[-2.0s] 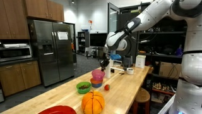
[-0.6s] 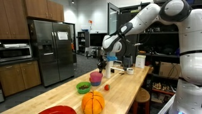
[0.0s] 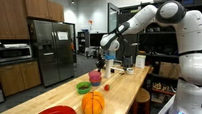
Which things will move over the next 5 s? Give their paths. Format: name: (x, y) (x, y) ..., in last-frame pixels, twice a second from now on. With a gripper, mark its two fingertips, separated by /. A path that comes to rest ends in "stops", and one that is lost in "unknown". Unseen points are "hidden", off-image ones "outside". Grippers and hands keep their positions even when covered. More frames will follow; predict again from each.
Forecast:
gripper: (99, 72)/(99, 72) (100, 73)/(99, 73) (100, 73)/(98, 73) (98, 71)/(93, 72) (94, 71)/(90, 74) (88, 73)/(86, 76) (84, 76)/(84, 80) (82, 80)/(83, 83) (82, 83)/(82, 84) (82, 82)/(82, 83) (83, 80)/(83, 80)

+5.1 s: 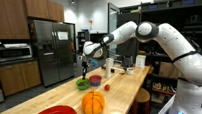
green plastic bowl: (83, 84) (83, 77) (84, 72) (88, 70) (93, 69) (95, 70) (95, 69) (96, 68) (96, 68) stops
small brown food pieces: (83, 84) (83, 77) (84, 72) (88, 70) (93, 70) (96, 71) (96, 71) (96, 70) (97, 70) (97, 71) (98, 72)
gripper: (84, 79)/(84, 79) (85, 73)/(85, 73) (87, 68)/(87, 69) (91, 66)/(90, 66) (95, 65)/(95, 65) (98, 66)/(98, 66) (97, 64)/(97, 64) (98, 63)/(98, 63) (98, 63)/(98, 63) stops

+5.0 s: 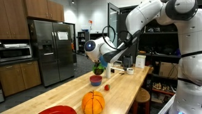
green plastic bowl: (98, 69) (98, 69) (97, 69) (96, 69) (96, 68) (96, 68) (95, 68) hidden hidden hidden (87, 71)
small brown food pieces: (98, 72) (98, 73) (97, 75) (97, 77) (96, 79) stops
gripper: (100, 63)/(100, 63) (99, 63)/(99, 63) (98, 63)/(98, 64) (97, 62)/(97, 62) (96, 61)/(96, 62) (95, 62)/(95, 62) (95, 62)/(95, 62) (95, 62)/(95, 62) (94, 62)/(94, 63) (94, 62)/(94, 62) (90, 63)/(90, 63)

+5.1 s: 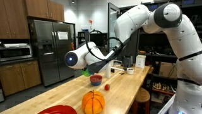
green plastic bowl: (87, 71) (83, 75) (79, 78) (79, 82) (78, 85) (78, 89) stops
gripper: (89, 63)/(89, 64) (86, 68)/(85, 68) (84, 72)/(84, 72) (84, 77)/(84, 77) (84, 81)/(83, 81) (84, 83)/(83, 83) (85, 82)/(81, 84) (87, 79)/(80, 83) (89, 76)/(82, 80) (92, 72)/(85, 76) (96, 69)/(90, 72)

